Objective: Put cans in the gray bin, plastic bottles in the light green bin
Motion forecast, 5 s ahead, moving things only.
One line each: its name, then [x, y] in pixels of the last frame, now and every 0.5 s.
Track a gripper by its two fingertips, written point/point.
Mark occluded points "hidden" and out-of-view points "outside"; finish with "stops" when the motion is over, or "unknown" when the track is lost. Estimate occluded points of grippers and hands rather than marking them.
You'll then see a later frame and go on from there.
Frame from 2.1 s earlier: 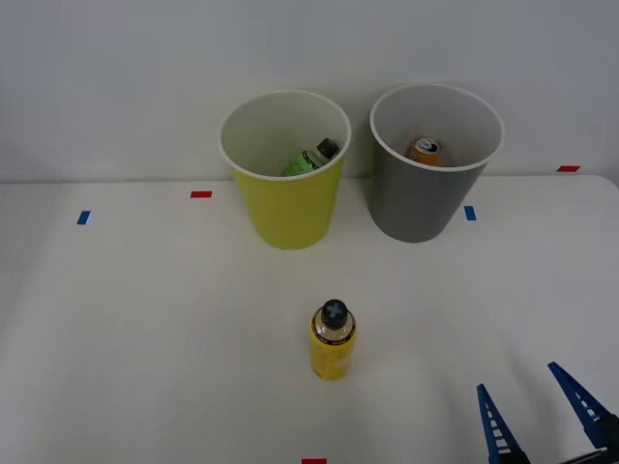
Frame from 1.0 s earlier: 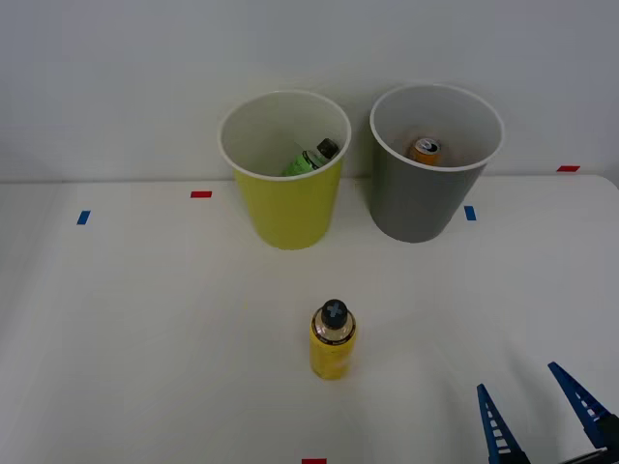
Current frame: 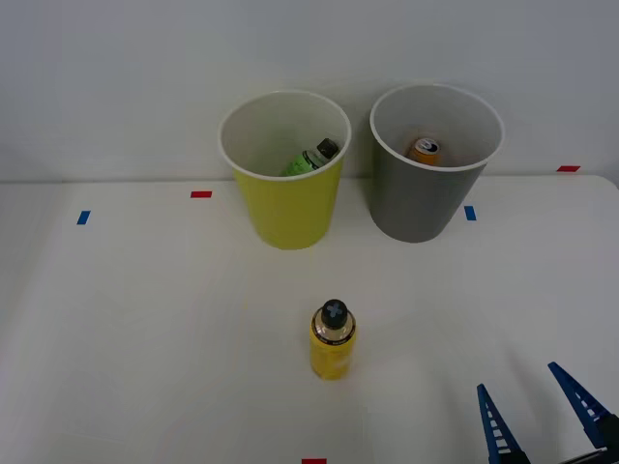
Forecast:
gripper with blue fingers: [481, 386]/[551, 363] [481, 386]/[551, 363] [481, 386]/[551, 363] [481, 386]/[551, 363] [481, 386]/[551, 363] [455, 393]/[525, 364] [420, 402]/[488, 366] [385, 402]/[452, 360] [352, 383]/[416, 339] [318, 364]/[381, 319] [294, 350]/[357, 306]

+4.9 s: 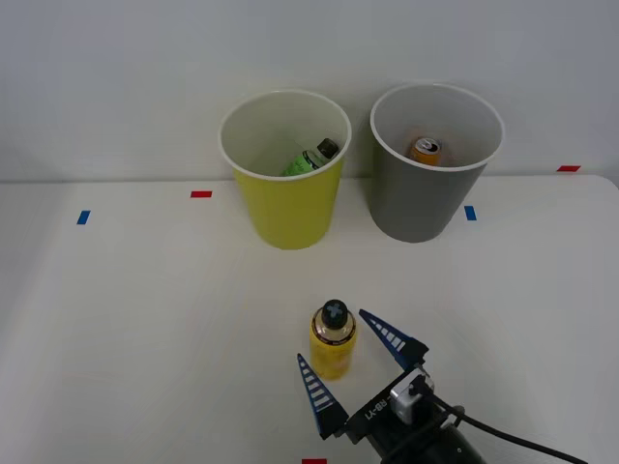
yellow plastic bottle with black cap: [333, 341] [333, 341] [333, 341] [342, 347] [352, 352] [362, 358] [378, 345] [383, 265] [368, 161] [344, 82] [320, 49]
gripper with blue fingers: [299, 355]/[361, 310] [283, 336]/[346, 297] [281, 337]/[343, 297] [301, 338]/[353, 309] [320, 339]/[363, 321] [337, 341]/[373, 332] [349, 324]/[386, 321] [351, 240]/[392, 242] [339, 135]/[381, 139] [319, 55]/[360, 60] [296, 30]/[336, 32]

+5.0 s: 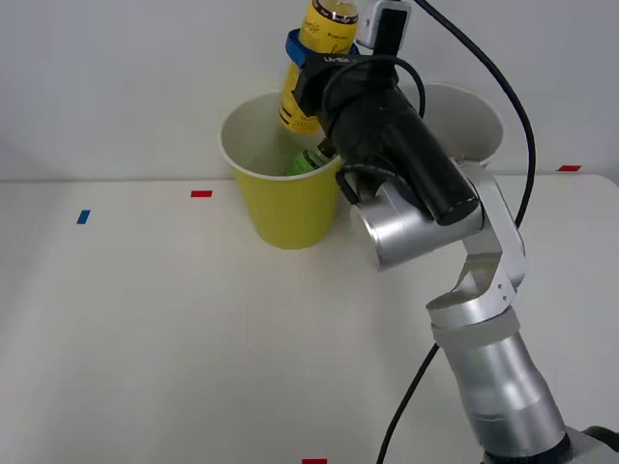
yellow plastic bottle with black cap: [320, 49] [299, 42] [288, 130] [293, 151] stops
gripper with blue fingers: [296, 30]/[336, 32] [276, 26]/[315, 27] [250, 18]/[320, 24] [247, 12]/[321, 18] [244, 7]/[320, 12] [244, 11]/[324, 10] [306, 75]/[384, 67] [388, 197]/[467, 181] [452, 298]/[537, 282] [473, 359]/[556, 344] [477, 398]/[552, 391]

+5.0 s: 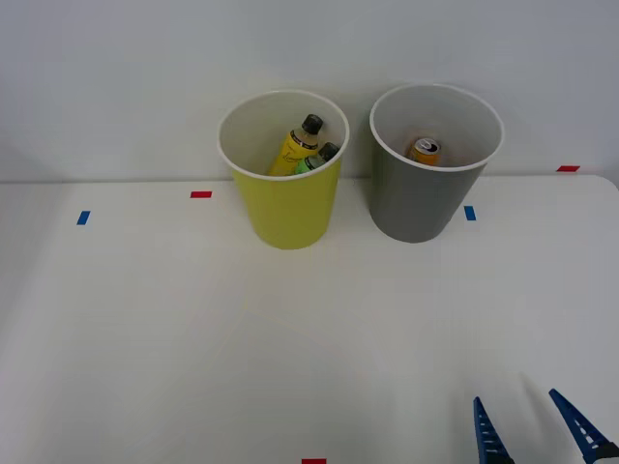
gripper with blue fingers: [477, 398]/[552, 391] [461, 411]/[529, 400] [454, 413]/[519, 400] [447, 414]/[510, 400] [444, 414]/[506, 398] [449, 414]/[513, 397] [454, 414]/[518, 397] [462, 416]/[529, 396] [472, 420]/[546, 398] [479, 423]/[555, 401] [481, 423]/[557, 401]

